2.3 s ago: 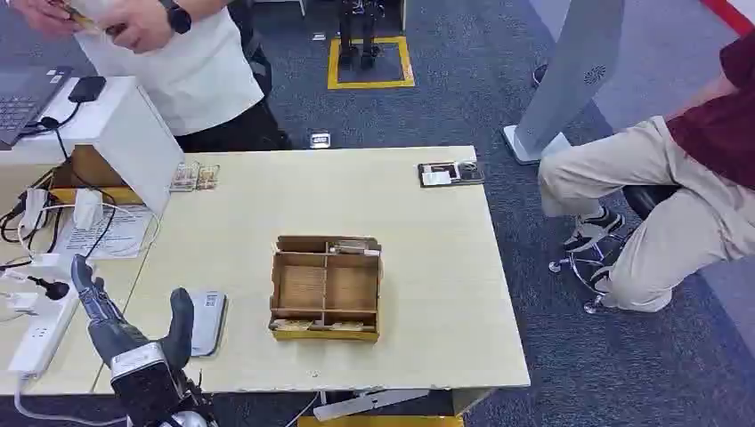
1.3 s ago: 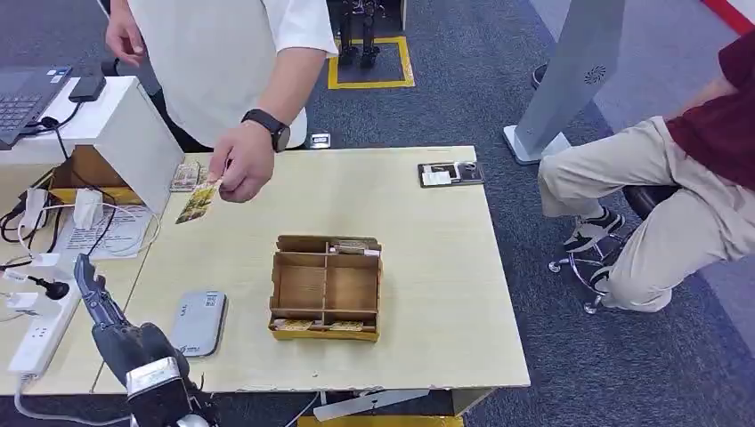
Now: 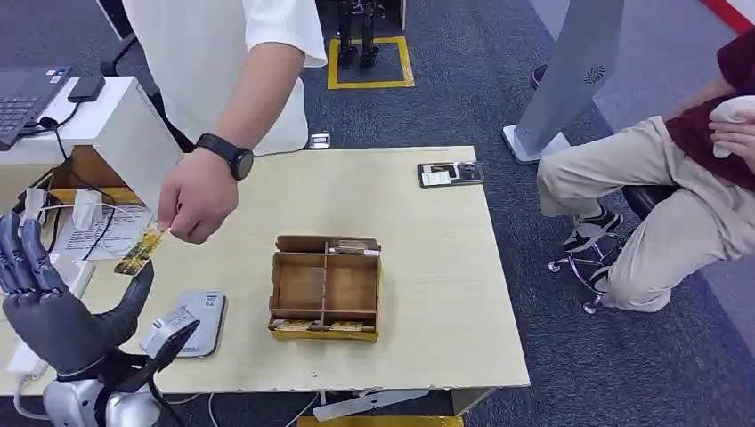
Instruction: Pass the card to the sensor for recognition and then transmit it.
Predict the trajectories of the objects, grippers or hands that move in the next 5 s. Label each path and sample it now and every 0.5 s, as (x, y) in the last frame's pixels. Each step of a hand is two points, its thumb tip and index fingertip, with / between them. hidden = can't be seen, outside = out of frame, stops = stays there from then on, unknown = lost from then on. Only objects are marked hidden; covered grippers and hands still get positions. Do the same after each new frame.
yellow picture card: (140, 250) (124, 249) (108, 243) (99, 239) (100, 242) (102, 253) (103, 267) (124, 283) (153, 301) (170, 317) (188, 322)
tan patterned card: hidden hidden hidden hidden (215, 159) (207, 168) (207, 177) stops
white handheld controller: (731, 121) (727, 124) (724, 125) (718, 132) (716, 152) (718, 178) (706, 200) (691, 212) (681, 218) (675, 222) (675, 215)
robot hand: (147, 262)/(31, 221) (133, 259)/(6, 219) (96, 251)/(36, 238) (73, 246)/(55, 248) (82, 245)/(66, 247) (87, 255)/(73, 256) (88, 268)/(73, 270) (112, 284)/(100, 284) (142, 302)/(132, 300) (161, 319)/(152, 315) (182, 324)/(174, 319)
standing person's right hand: (163, 225)/(175, 234) (140, 222)/(155, 231) (134, 211)/(152, 220) (169, 188)/(185, 196) (215, 157)/(225, 165) (208, 159)/(217, 168) (207, 166)/(214, 177) (208, 166)/(215, 176) (212, 164)/(220, 173) stops
seated person's hand: (734, 113)/(710, 125) (725, 118)/(704, 130) (723, 119)/(702, 130) (715, 129)/(697, 140) (711, 155)/(697, 165) (718, 182)/(705, 193) (707, 202)/(696, 213) (692, 208)/(681, 222) (683, 208)/(672, 227) (676, 212)/(666, 231) (675, 207)/(663, 224)

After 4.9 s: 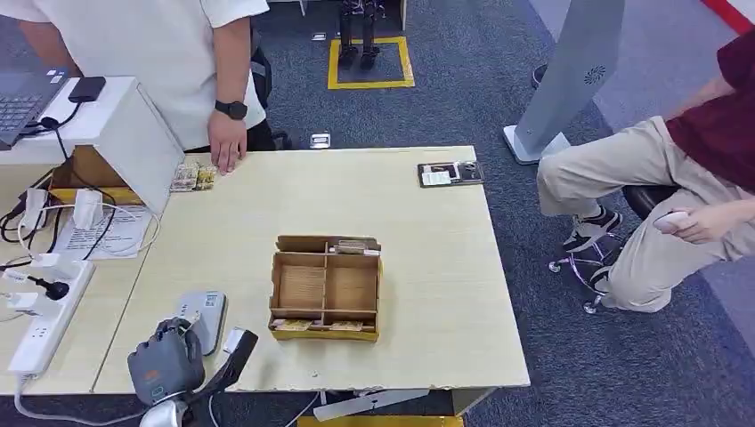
yellow picture card: (188, 324) (188, 312) (188, 299) (178, 270) (150, 216) (160, 188) (170, 193) (181, 181) (183, 177) stops
white handheld controller: (674, 222) (681, 190) (688, 157) (685, 126) (668, 97) (667, 86) (703, 89) (739, 99) (744, 107) (741, 114) (723, 126)
robot hand: (182, 327)/(175, 322) (182, 314)/(173, 308) (182, 300)/(171, 295) (170, 272)/(156, 267) (142, 221)/(122, 219) (145, 192)/(126, 192) (185, 197)/(133, 162) (196, 200)/(112, 153) (224, 237)/(141, 185) (258, 282)/(184, 226) (286, 313)/(239, 252)
standing person's right hand: (214, 164)/(222, 173) (214, 164)/(222, 173) (214, 163)/(222, 173) (195, 165)/(202, 179) (144, 171)/(154, 194) (167, 179)/(165, 194) (175, 182)/(183, 192) (168, 181)/(176, 187) (180, 181)/(189, 189) (196, 182)/(207, 192) (199, 181)/(209, 190)
seated person's hand: (674, 212)/(662, 230) (680, 184)/(667, 198) (686, 155)/(672, 166) (682, 125)/(668, 135) (663, 94)/(650, 106) (659, 80)/(649, 93) (697, 82)/(683, 95) (739, 94)/(725, 100) (746, 98)/(731, 107) (744, 100)/(728, 113) (722, 113)/(707, 123)

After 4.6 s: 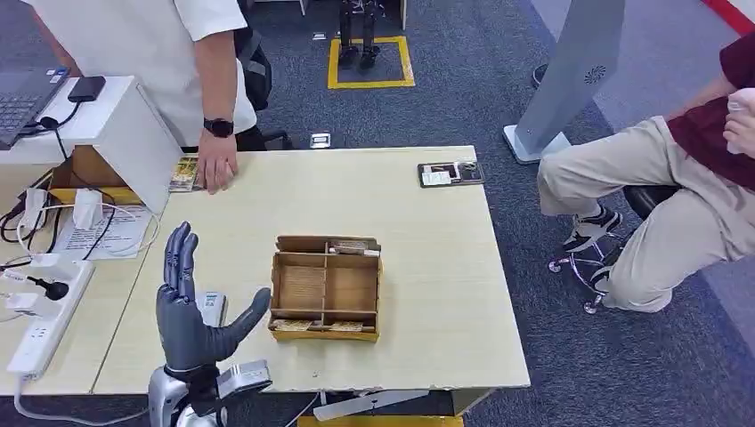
yellow picture card: (291, 324) (291, 324) (291, 324) (291, 324) (291, 324) (294, 323) (299, 318) (285, 275) (246, 215) (221, 182) (223, 181)
white handheld controller: (741, 116) (718, 128) (703, 136) (699, 138) (696, 139) (696, 138) (705, 105) (705, 74) (672, 70) (648, 73) (651, 78)
robot hand: (265, 291)/(192, 235) (291, 319)/(251, 257) (305, 335)/(289, 275) (302, 334)/(296, 287) (298, 333)/(303, 298) (297, 328)/(305, 314) (300, 322)/(307, 312) (281, 279)/(283, 269) (238, 218)/(230, 207) (216, 184)/(202, 173) (226, 186)/(205, 164)
standing person's right hand: (199, 182)/(211, 192) (199, 181)/(209, 189) (197, 180)/(206, 187) (195, 180)/(203, 186) (193, 180)/(200, 185) (185, 174)/(197, 184) (177, 170)/(194, 182) (174, 167)/(194, 180) (196, 160)/(216, 175) (221, 160)/(234, 175) (239, 172)/(239, 186)
seated person's hand: (743, 100)/(728, 114) (717, 116)/(701, 125) (700, 127)/(685, 134) (698, 129)/(683, 137) (695, 131)/(681, 141) (696, 129)/(681, 141) (703, 95)/(686, 106) (701, 65)/(684, 77) (668, 66)/(654, 78) (643, 71)/(632, 82) (644, 75)/(634, 86)

